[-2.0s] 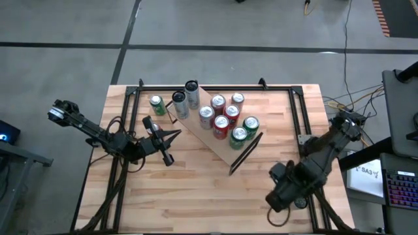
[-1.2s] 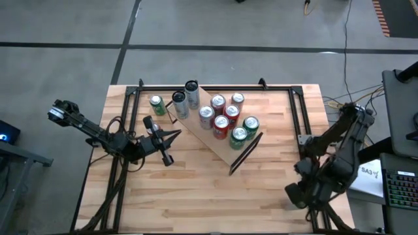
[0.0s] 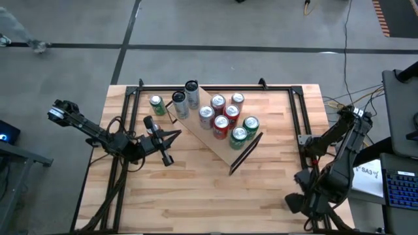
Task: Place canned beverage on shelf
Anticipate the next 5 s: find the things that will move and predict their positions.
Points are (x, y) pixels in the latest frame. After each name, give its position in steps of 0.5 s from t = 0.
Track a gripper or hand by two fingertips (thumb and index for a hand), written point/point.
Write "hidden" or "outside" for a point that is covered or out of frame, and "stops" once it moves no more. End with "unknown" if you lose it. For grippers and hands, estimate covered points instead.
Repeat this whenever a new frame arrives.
tall silver can with black top: hidden hidden hidden hidden hidden (243, 189) (216, 180) (206, 171) (204, 168) stops
human hand: outside outside (31, 14)/(29, 20) (57, 62)/(61, 65) (68, 117)/(71, 121) (59, 171)/(62, 175) (58, 223)/(64, 222) outside outside outside outside
robot's left gripper: (181, 131)/(181, 131) (181, 131)/(181, 131) (181, 131)/(181, 131) (181, 131)/(181, 131) (181, 131)/(181, 131) (184, 157)/(184, 157) (186, 159)/(185, 168) (191, 158)/(188, 175) (203, 155)/(204, 170) (209, 160)/(208, 174) (208, 159)/(208, 171)
robot's right gripper: (300, 206)/(314, 200) (296, 205)/(312, 199) (294, 205)/(310, 200) (294, 202)/(305, 199) (284, 200)/(295, 195) (246, 193)/(252, 185) (220, 184)/(226, 173) (212, 174)/(218, 162) (212, 170)/(216, 158) stops

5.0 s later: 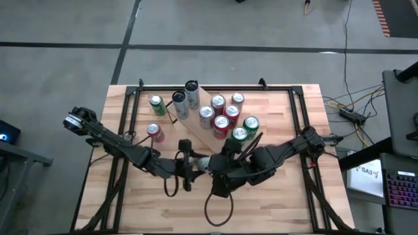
tall silver can with black top: (204, 164) (196, 167) (186, 168) (178, 168) (178, 165) (178, 161) (180, 146) (182, 131) (181, 125) (180, 123) (180, 121)
robot's left gripper: (208, 159)/(208, 171) (201, 161)/(200, 173) (183, 164)/(183, 179) (183, 159)/(184, 173) (183, 157)/(184, 172) (181, 151)/(184, 169) (171, 142)/(179, 163) (164, 140)/(173, 161) (163, 140)/(173, 161) (159, 141)/(168, 162) (158, 140)/(168, 159)
robot's right gripper: (211, 170)/(216, 155) (208, 166)/(211, 147) (197, 179)/(197, 160) (181, 179)/(183, 160) (171, 170)/(174, 154) (173, 166)/(176, 151) (181, 150)/(184, 136) (178, 127)/(182, 115) (175, 126)/(180, 114) (174, 122)/(180, 111) (175, 119)/(180, 109)

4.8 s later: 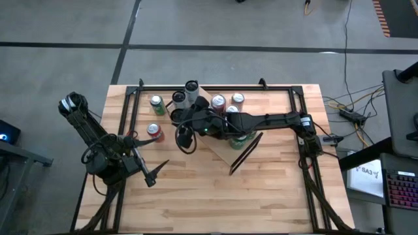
tall silver can with black top: (180, 121) (180, 120) (183, 121) (186, 119) stops
robot's left gripper: (158, 139)/(168, 159) (158, 140)/(168, 159) (158, 140)/(168, 159) (158, 140)/(168, 159) (158, 140)/(168, 160) (169, 141)/(177, 159) (183, 137)/(185, 141) (185, 137)/(185, 137) (186, 135)/(186, 135) stops
robot's right gripper: (174, 120)/(180, 110) (174, 118)/(180, 108) (177, 120)/(182, 110) (179, 118)/(184, 107) (181, 117)/(186, 106) stops

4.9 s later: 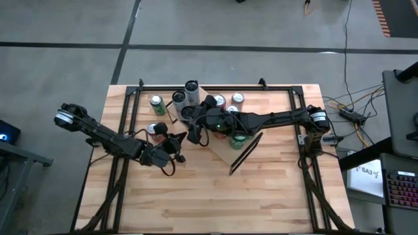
robot's right gripper: (182, 119)/(188, 106) (182, 119)/(189, 107) (183, 118)/(189, 105) (183, 116)/(189, 104) (183, 116)/(189, 104) (182, 115)/(189, 102) (181, 113)/(188, 100) (185, 114)/(191, 100) (192, 114)/(193, 112) stops

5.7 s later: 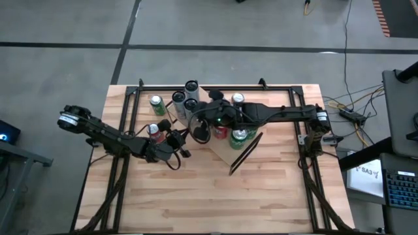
robot's left gripper: (190, 128)/(190, 128) (187, 135)/(187, 135) (179, 137)/(179, 137) (176, 135)/(176, 135) (176, 135)/(176, 135) (175, 135)/(175, 135) (171, 132)/(171, 132) (168, 128)/(168, 128) (173, 119)/(173, 119) stops
robot's right gripper: (193, 110)/(193, 110) (190, 107)/(190, 107) (191, 108)/(191, 107) (193, 108)/(193, 108) (193, 107)/(193, 107) (190, 102)/(191, 101) (193, 98)/(193, 98) (190, 99)/(190, 99) (197, 98)/(197, 98) (201, 95)/(201, 95) (198, 99)/(198, 99)

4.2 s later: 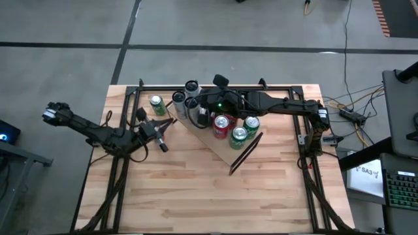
robot's left gripper: (173, 119)/(173, 119) (173, 119)/(173, 119) (173, 118)/(173, 118) (173, 118)/(173, 118) (173, 118)/(173, 118) (173, 119)/(173, 119) (173, 119)/(173, 119) (173, 119)/(173, 119) (173, 118)/(173, 118) (173, 118)/(173, 118) (168, 108)/(168, 108)
robot's right gripper: (199, 95)/(199, 95) (201, 97)/(201, 97) (198, 100)/(198, 100) (199, 97)/(199, 97) (202, 97)/(202, 97) (205, 109)/(205, 109) (206, 110)/(206, 110) (206, 112)/(206, 111) (216, 103)/(216, 103) (229, 88)/(229, 87) (221, 75)/(221, 75)

